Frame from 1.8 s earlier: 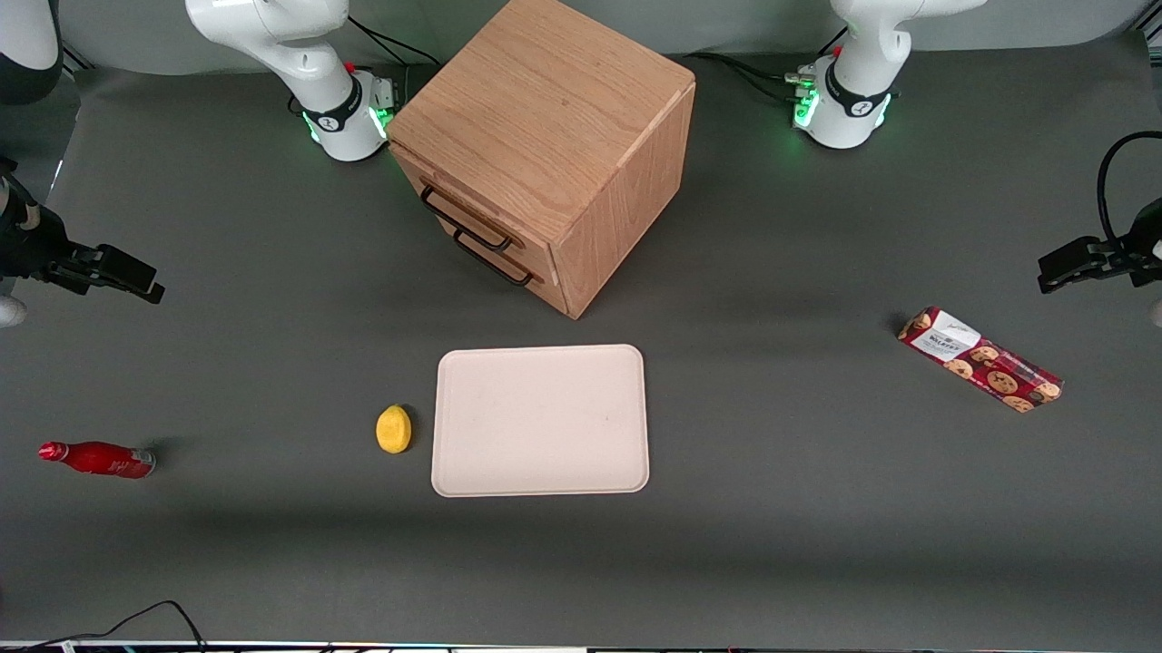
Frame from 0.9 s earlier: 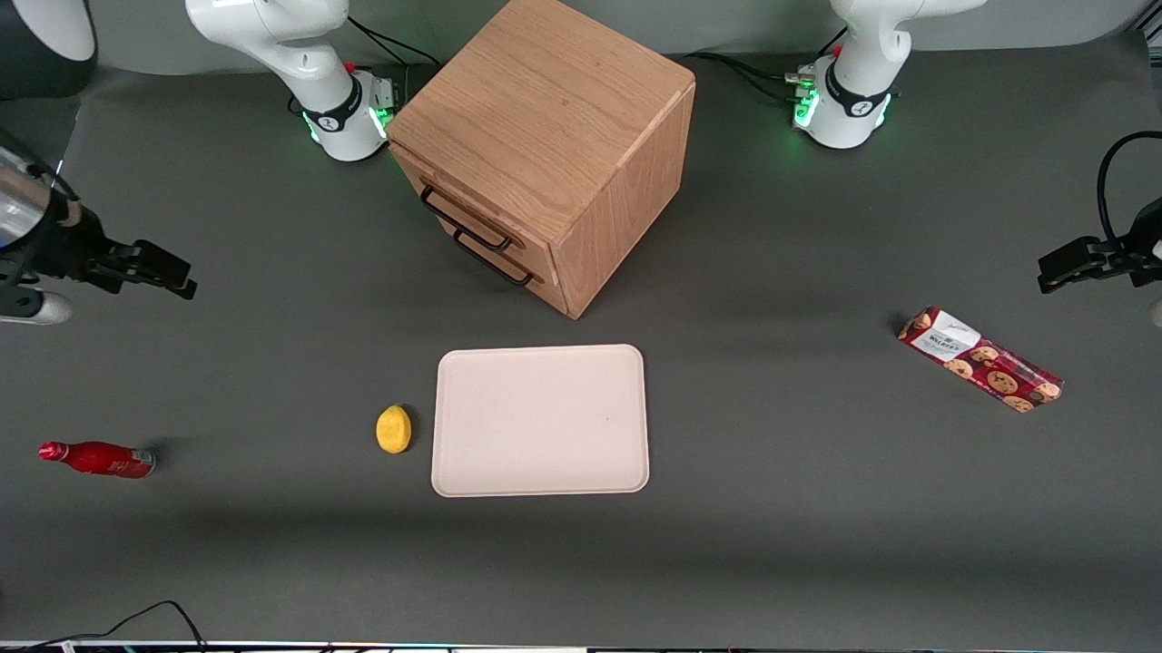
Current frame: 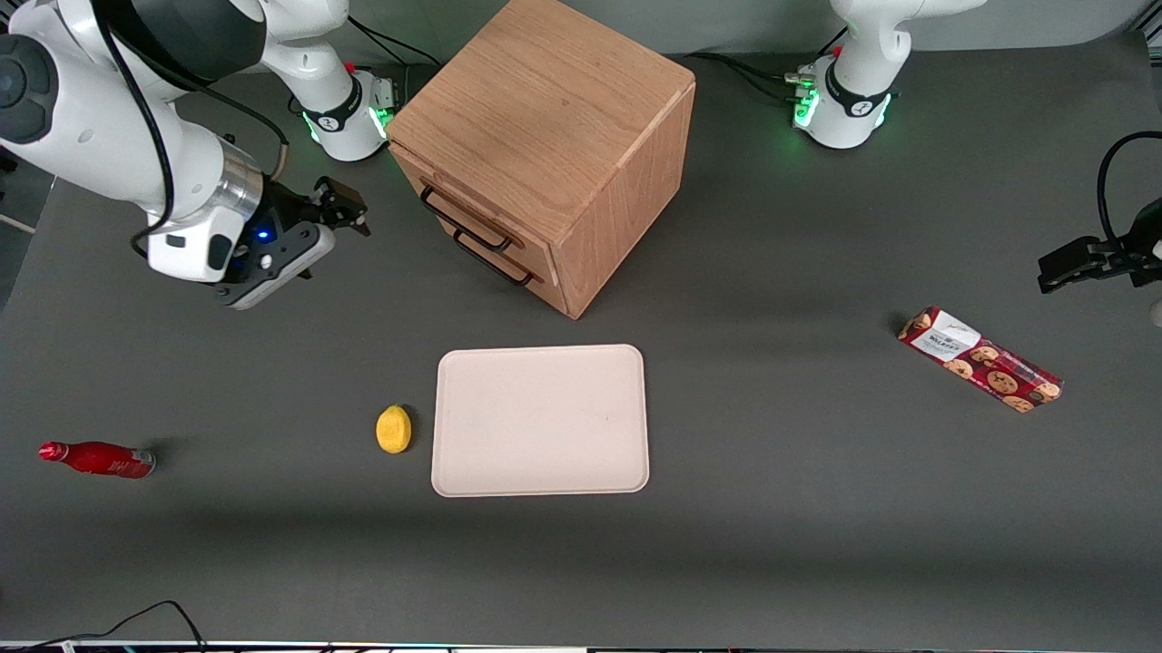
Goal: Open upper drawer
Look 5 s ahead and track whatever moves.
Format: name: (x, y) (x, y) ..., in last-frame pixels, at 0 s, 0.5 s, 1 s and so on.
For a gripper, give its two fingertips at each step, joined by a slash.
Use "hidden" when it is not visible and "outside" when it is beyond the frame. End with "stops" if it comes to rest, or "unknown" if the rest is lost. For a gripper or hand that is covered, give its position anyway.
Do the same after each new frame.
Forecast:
wooden upper drawer with black handle: (537, 156) (537, 156) (537, 156) (537, 156) (537, 156) (537, 156) (535, 158) (528, 167) (512, 184) (492, 206) (472, 227)
gripper: (309, 272)/(364, 233) (382, 261)/(425, 215) (421, 268)/(460, 223) (436, 267)/(471, 224) (437, 269)/(471, 225) (440, 274)/(473, 231) (441, 277)/(474, 235) (435, 286)/(468, 244) (411, 303)/(446, 262) (384, 324)/(420, 282) (359, 340)/(396, 299)

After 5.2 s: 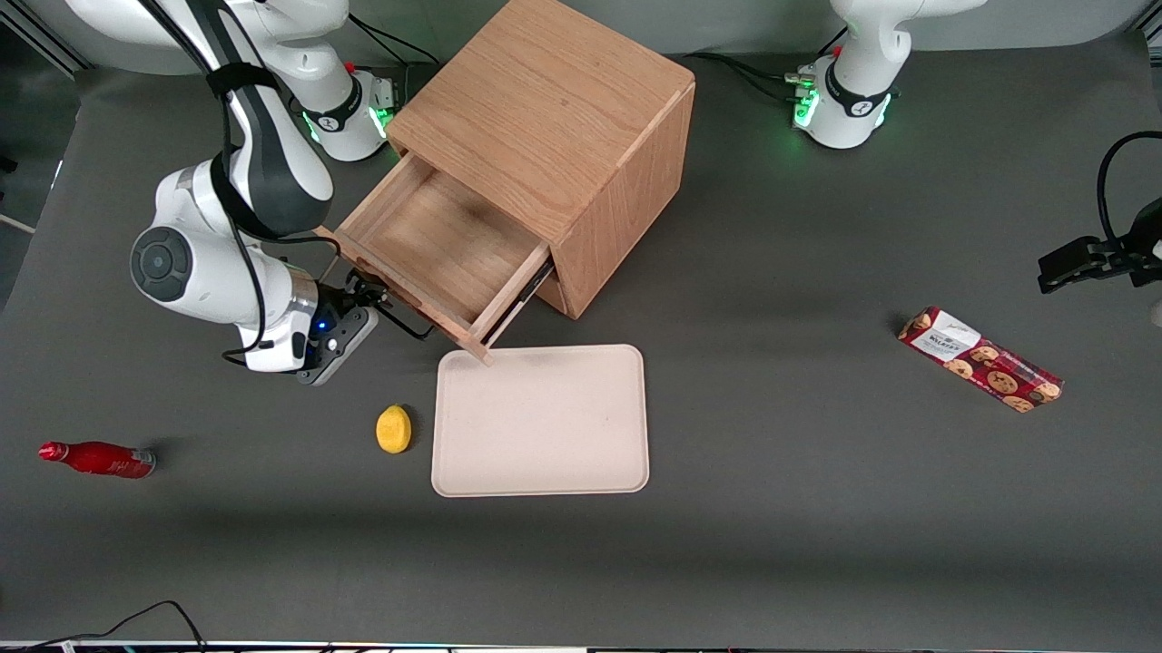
wooden upper drawer with black handle: (465, 236) (453, 249) (443, 261) (438, 267) stops
gripper: (350, 348)/(387, 306) (340, 363)/(378, 322) (323, 378)/(363, 338) (317, 386)/(358, 346) (316, 389)/(357, 349) (313, 391)/(354, 351) (302, 387)/(344, 346) (274, 370)/(319, 326) (115, 334)/(178, 305) (81, 267)/(157, 260) (99, 238)/(169, 239)

